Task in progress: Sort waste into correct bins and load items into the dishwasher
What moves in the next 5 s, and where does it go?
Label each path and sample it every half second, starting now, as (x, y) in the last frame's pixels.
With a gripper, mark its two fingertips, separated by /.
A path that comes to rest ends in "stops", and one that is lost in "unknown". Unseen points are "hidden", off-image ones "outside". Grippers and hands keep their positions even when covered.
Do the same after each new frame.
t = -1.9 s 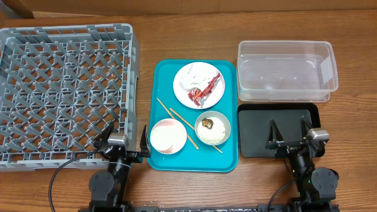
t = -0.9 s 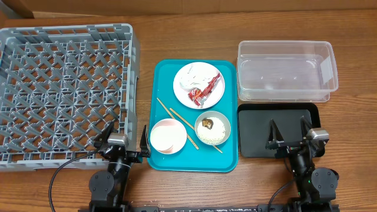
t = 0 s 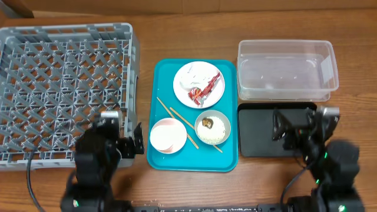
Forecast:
red wrapper: (203, 91) (203, 91) (203, 91) (203, 92) (224, 71) (264, 77) (265, 73) (266, 70) stops
crumpled white napkin: (195, 78) (195, 78) (195, 78) (197, 81) (228, 70) (278, 80) (277, 79) stops
grey bowl: (212, 128) (212, 128) (212, 128) (212, 128) (212, 128) (212, 128) (212, 128) (212, 128) (218, 132) (237, 112) (254, 117)
white rice: (211, 131) (211, 131) (211, 131) (211, 131) (211, 131) (211, 131) hidden hidden (217, 134) (236, 115) (261, 124)
brown food scrap: (207, 123) (207, 123) (207, 123) (207, 123) (207, 123) (207, 123) hidden hidden hidden hidden (263, 118)
robot's right gripper: (275, 109)/(305, 109) (252, 71)/(279, 71) (194, 75)/(221, 73) (202, 87)/(211, 89) (248, 52)/(249, 52) (266, 50)/(294, 62) (232, 106)/(257, 103) (194, 142)/(207, 135) (203, 139)/(204, 139) (214, 113)/(214, 113) (249, 107)/(249, 107)

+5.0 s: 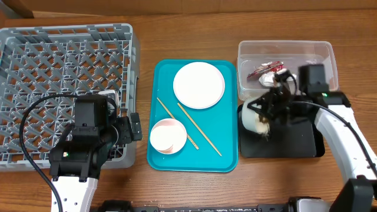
grey bowl: (254, 117) (264, 117) (273, 117) (274, 112) (265, 117) (260, 128) (259, 131) (259, 131) (254, 122) (245, 108) (216, 85)
white rice: (261, 124) (264, 132) (268, 139) (268, 138) stops
brown food scrap: (263, 118) (269, 126) (274, 133) (274, 132) (278, 135) (288, 141) stops
robot's right gripper: (249, 107)/(249, 107) (275, 110)/(275, 110) (281, 107)/(281, 107) (281, 106)/(281, 106) (276, 104)/(276, 105) (270, 105)/(270, 107) (286, 113)/(293, 118) (276, 125)/(284, 129) (279, 135)/(279, 135) (274, 118)/(274, 118) (237, 84)/(237, 84)

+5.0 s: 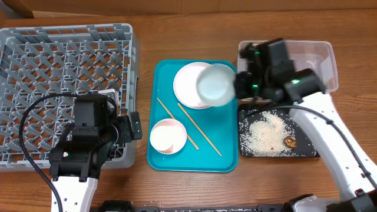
grey bowl: (216, 85) (208, 87) (200, 88) (194, 90) stops
white cup: (163, 137) (163, 137) (163, 137) (164, 137) (170, 134) (197, 90) (192, 79) (188, 81) (188, 80) (142, 77) hidden
robot's left gripper: (105, 124)/(138, 119) (105, 124)/(138, 119) (105, 124)/(138, 119) (105, 124)/(138, 119) (105, 124)/(138, 119) (121, 113)/(151, 110) (173, 77)/(186, 91) (194, 78)/(197, 101) (193, 80)/(196, 94) (138, 87)/(149, 85) (72, 129)/(88, 118)
robot's right gripper: (237, 84)/(237, 84) (214, 90)/(214, 90) (206, 86)/(217, 85) (173, 135)/(184, 131) (178, 132)/(178, 132) (207, 88)/(207, 88) (205, 81)/(205, 81) (202, 83)/(202, 83) (201, 83)/(203, 85) (256, 85)/(268, 90) (295, 85)/(308, 92)

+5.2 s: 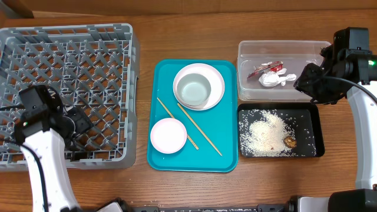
pink bowl: (168, 136) (168, 136) (168, 136) (168, 121) (123, 86) (98, 79) (86, 86) (76, 91) stops
wooden chopstick: (177, 123) (177, 123) (177, 123) (187, 118) (190, 117) stops
robot's left gripper: (72, 133)/(88, 121) (66, 124)/(92, 106) (164, 114)/(191, 121) (184, 138)/(184, 138) (138, 79)/(138, 79) (91, 67)/(91, 67) (75, 76)/(76, 75) (66, 86)/(71, 76) (146, 66)/(170, 72) (199, 90)/(214, 100) (200, 96)/(205, 100)
robot's right gripper: (295, 86)/(308, 93) (295, 87)/(308, 94) (295, 88)/(308, 95) (295, 89)/(308, 96) (295, 90)/(308, 96) (295, 91)/(308, 97) (295, 91)/(308, 98) (294, 92)/(309, 100) (291, 91)/(312, 102) stops

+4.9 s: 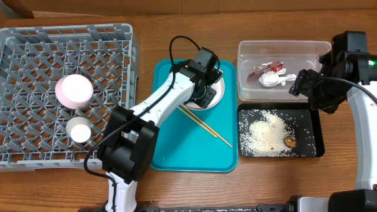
grey bowl: (194, 90) (194, 90) hidden (118, 41) (108, 53) (95, 65) (92, 74) hidden (92, 72) stops
wooden chopstick: (190, 117) (190, 117) (190, 117) (190, 117) (190, 117) (190, 117) (190, 117) (190, 117) (190, 117) (187, 119) (179, 120)
wooden chopstick: (206, 125) (206, 125) (206, 125) (206, 125) (206, 125) (206, 125) (206, 125) (206, 125) (206, 125) (199, 128) (187, 130)
robot's left gripper: (200, 96)/(205, 99) (202, 98)/(202, 98) (199, 75)/(199, 75) (128, 41)/(128, 41) (102, 50)/(102, 50) (78, 65)/(72, 56) (66, 62)/(77, 52) (146, 92)/(173, 82) (189, 125)/(215, 121) (186, 130)/(200, 128) (185, 128)/(188, 127)

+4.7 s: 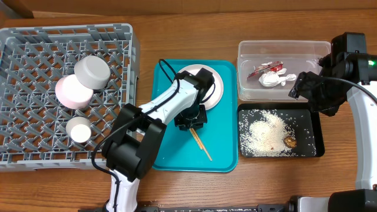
white plate: (197, 88) (202, 85) (206, 83) stops
wooden chopstick: (185, 121) (176, 120) (166, 118) (160, 120) (160, 120) (160, 120) (160, 120) (160, 120) (160, 120) (162, 120) (167, 118)
wooden chopstick: (194, 131) (183, 129) (172, 128) (165, 129) (166, 129) (144, 114) (122, 99) (117, 96) hidden hidden hidden
robot's left gripper: (187, 130)/(194, 129) (183, 127)/(185, 127) (168, 108)/(173, 107) (164, 130)/(171, 129) (165, 133)/(171, 132) (168, 125)/(169, 125) (126, 94)/(126, 94) (112, 96)/(128, 93) (156, 105)/(173, 105) (160, 130)/(176, 128) (168, 129)/(168, 129)

